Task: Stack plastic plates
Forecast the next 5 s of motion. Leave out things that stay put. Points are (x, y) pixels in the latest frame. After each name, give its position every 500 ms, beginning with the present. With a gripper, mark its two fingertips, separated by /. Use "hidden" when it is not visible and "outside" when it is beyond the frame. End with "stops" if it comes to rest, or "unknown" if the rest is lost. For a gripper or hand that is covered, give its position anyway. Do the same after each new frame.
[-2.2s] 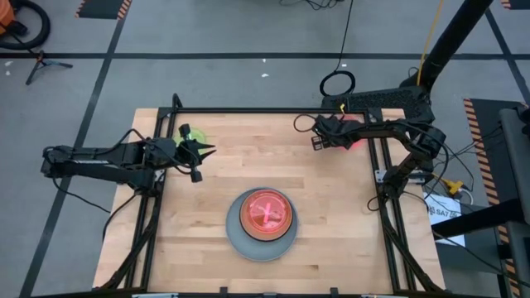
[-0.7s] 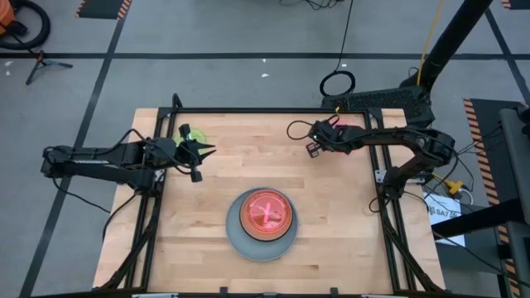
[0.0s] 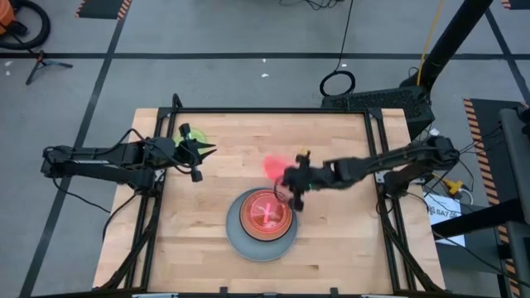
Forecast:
translucent pink plate: (280, 168) (268, 201) (266, 212) stops
robot's left gripper: (216, 145)/(217, 148) (216, 145)/(217, 148) (216, 144)/(217, 148) (216, 144)/(217, 148) (215, 144)/(217, 148) (204, 142)/(207, 144) (199, 147)/(202, 148) stops
robot's right gripper: (280, 181)/(280, 181) (277, 222)/(277, 222) (274, 227)/(274, 224) (275, 229)/(274, 222) (282, 219)/(281, 213) (295, 194)/(296, 188) (299, 189)/(300, 183) stops

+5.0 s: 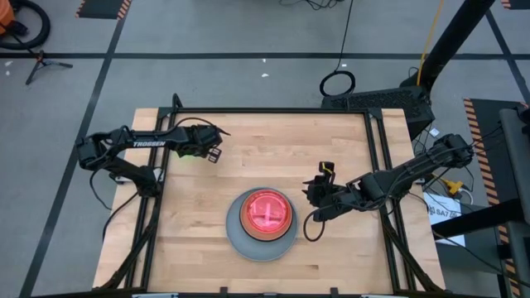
translucent green plate: (190, 142) (190, 144) (190, 145) (191, 146) (192, 149) (209, 149) (235, 172) (257, 198) (264, 206) stops
robot's left gripper: (201, 146)/(204, 148) (204, 148)/(209, 150) (203, 148)/(208, 151) (204, 148)/(207, 149) (205, 153)/(205, 153) (220, 153)/(220, 153) (242, 180)/(242, 180) (251, 218)/(251, 218) (258, 225)/(257, 226) stops

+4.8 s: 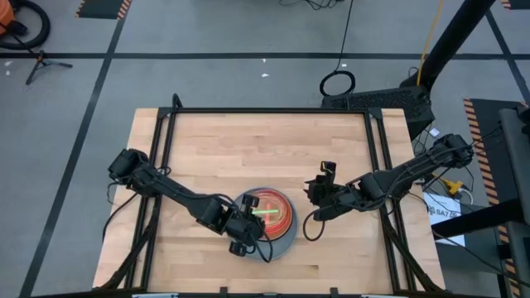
robot's left gripper: (260, 225)/(259, 226) (259, 225)/(259, 226) (259, 225)/(259, 226) (260, 223)/(258, 231) (256, 217)/(253, 227) (244, 208)/(240, 219) (223, 185)/(222, 196) (208, 165)/(208, 176) (200, 155)/(202, 166) (201, 154)/(203, 164) (210, 168)/(210, 177)
robot's right gripper: (304, 189)/(305, 182) (304, 189)/(305, 182) (304, 189)/(305, 182) (304, 189)/(305, 182) (304, 192)/(305, 185) (309, 198)/(309, 192) (325, 185)/(326, 178) (337, 177)/(338, 171) stops

